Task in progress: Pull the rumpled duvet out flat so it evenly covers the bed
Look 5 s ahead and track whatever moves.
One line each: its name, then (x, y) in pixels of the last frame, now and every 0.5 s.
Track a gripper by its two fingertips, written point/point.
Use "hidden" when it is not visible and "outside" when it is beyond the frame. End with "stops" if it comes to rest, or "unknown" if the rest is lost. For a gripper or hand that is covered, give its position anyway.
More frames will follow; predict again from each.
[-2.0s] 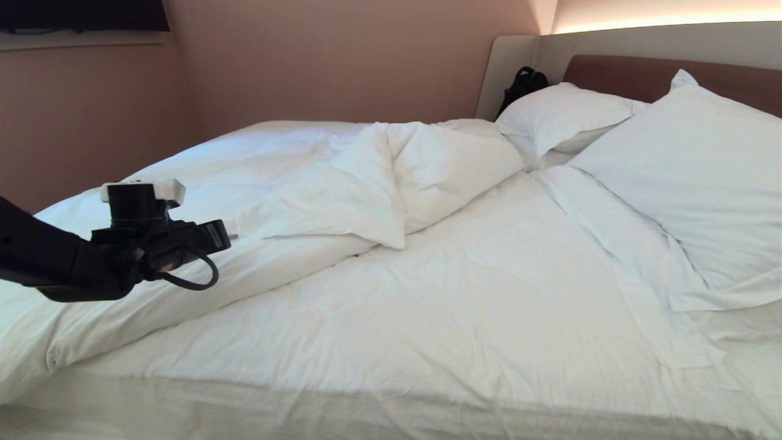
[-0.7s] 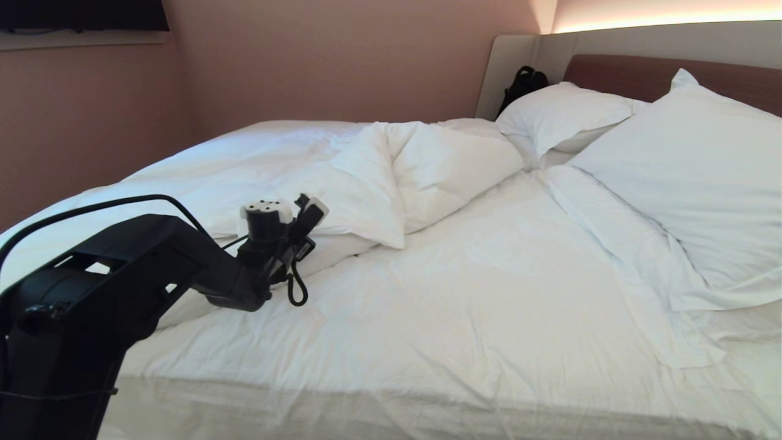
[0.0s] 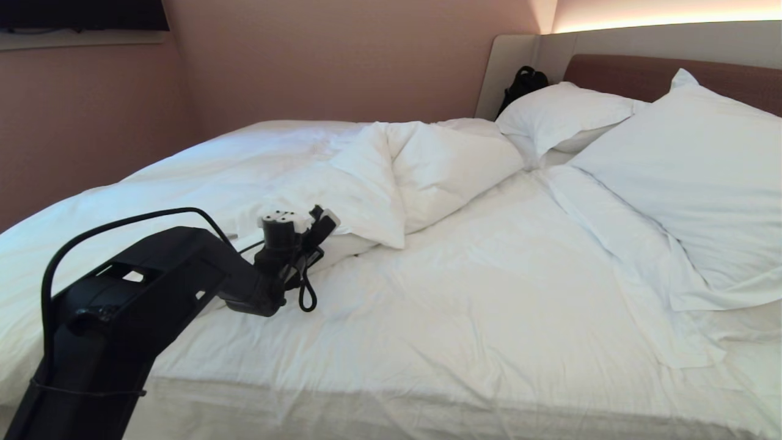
robot's left gripper: (307, 224)/(310, 227) (301, 215)/(320, 234) (301, 213)/(324, 240) (315, 212)/(338, 244) (310, 199)/(332, 233) (306, 201)/(327, 234) (315, 207)/(337, 240) (316, 209)/(338, 244) (311, 205)/(332, 238) (303, 194)/(324, 227) (304, 186)/(323, 218)

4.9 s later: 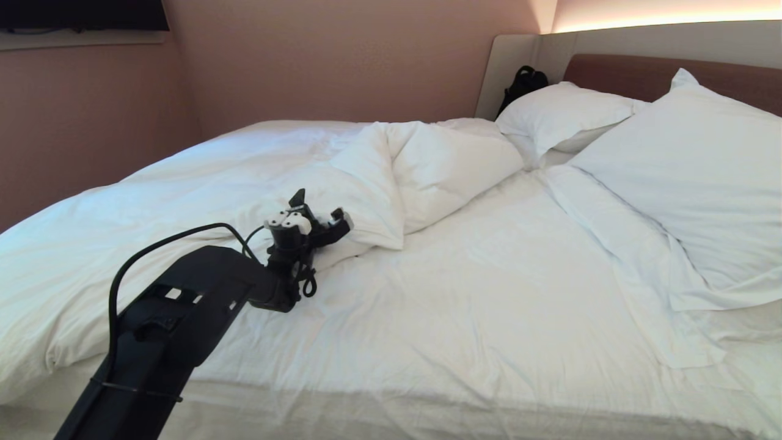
robot's left gripper: (304, 187)/(323, 220) (306, 181)/(321, 214) (308, 183)/(323, 215) (311, 186)/(325, 219) (316, 190)/(329, 222) (321, 198)/(331, 222) (328, 215)/(328, 216) (328, 218)/(329, 220) (328, 218)/(329, 219) (333, 211)/(334, 212) (322, 185)/(324, 186)

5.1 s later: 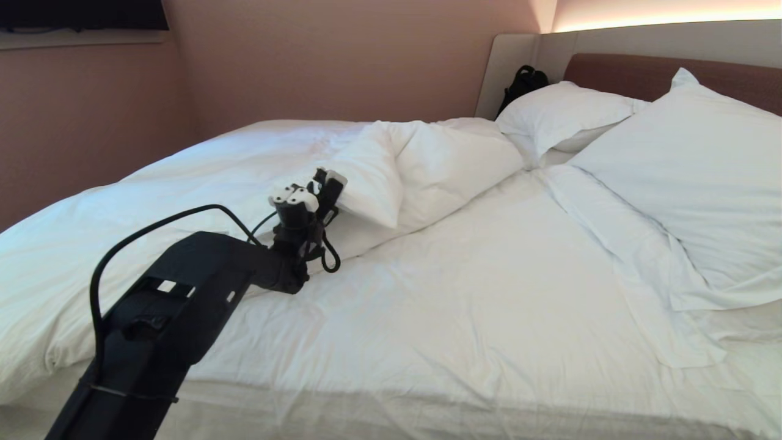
white duvet: (240, 214) (240, 213) (240, 213) (242, 215) (248, 221) (258, 231) (273, 245) (290, 259) (296, 268) stops
robot's left gripper: (316, 180)/(318, 181) (291, 165)/(293, 166) (289, 147)/(291, 148) (286, 168)/(289, 168) (284, 200)/(287, 200) (331, 215)/(333, 216) (409, 241)/(412, 242) (472, 257)/(475, 258) (500, 299)/(503, 300) (489, 331)/(492, 332) (485, 332)/(488, 334)

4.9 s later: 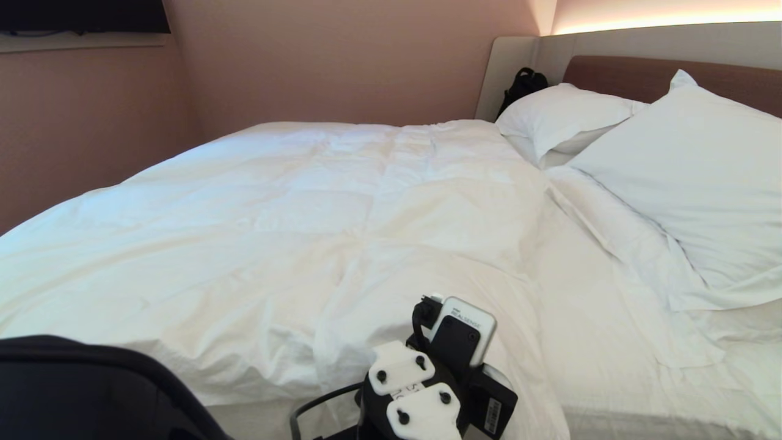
robot's left gripper: (487, 331)/(490, 333) (477, 338)/(480, 340) (462, 323)/(494, 343) (430, 280)/(494, 315) (390, 328)/(458, 383) (350, 394)/outside (311, 388)/outside (242, 386)/outside (167, 385)/(192, 410) (58, 393)/(61, 394) outside

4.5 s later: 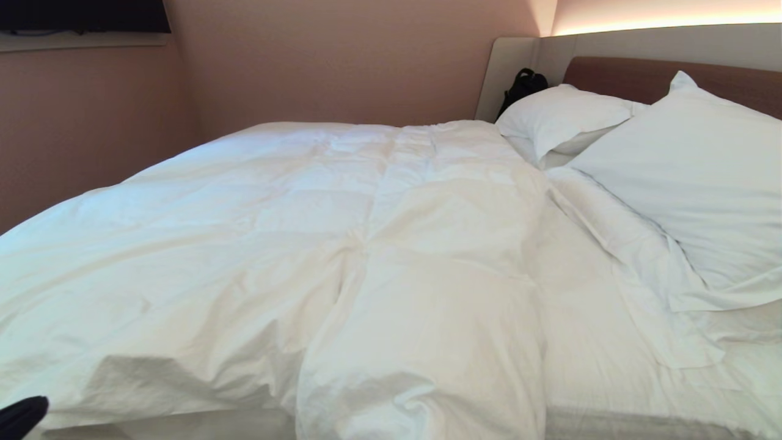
robot's left gripper: (47, 393)/(49, 395) outside outside outside outside outside stops

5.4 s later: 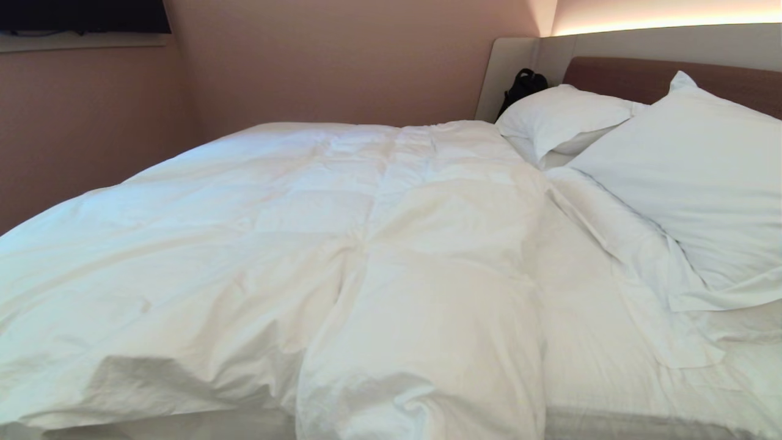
robot's right gripper: outside outside outside outside outside outside outside (732, 339)/(732, 339) (667, 298)/(668, 298) (642, 277)/(643, 277) (622, 288)/(622, 288)

